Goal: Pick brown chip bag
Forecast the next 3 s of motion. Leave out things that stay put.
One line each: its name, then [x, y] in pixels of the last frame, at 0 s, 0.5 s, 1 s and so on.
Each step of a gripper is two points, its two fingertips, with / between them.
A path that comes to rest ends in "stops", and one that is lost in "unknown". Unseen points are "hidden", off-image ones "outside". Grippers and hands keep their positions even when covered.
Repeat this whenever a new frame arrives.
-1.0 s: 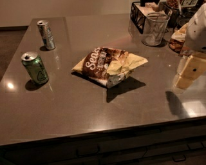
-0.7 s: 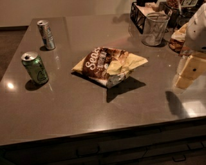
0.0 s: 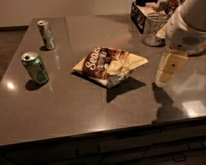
brown chip bag: [109, 66] [109, 66] [109, 66] [107, 66] [105, 66] [107, 65] [113, 64]
robot gripper: [160, 85]/[166, 55] [147, 81]/[152, 53] [135, 83]/[138, 55] [129, 82]/[132, 60] [123, 80]/[126, 65] [120, 75]/[122, 67] [122, 65]/[124, 61]

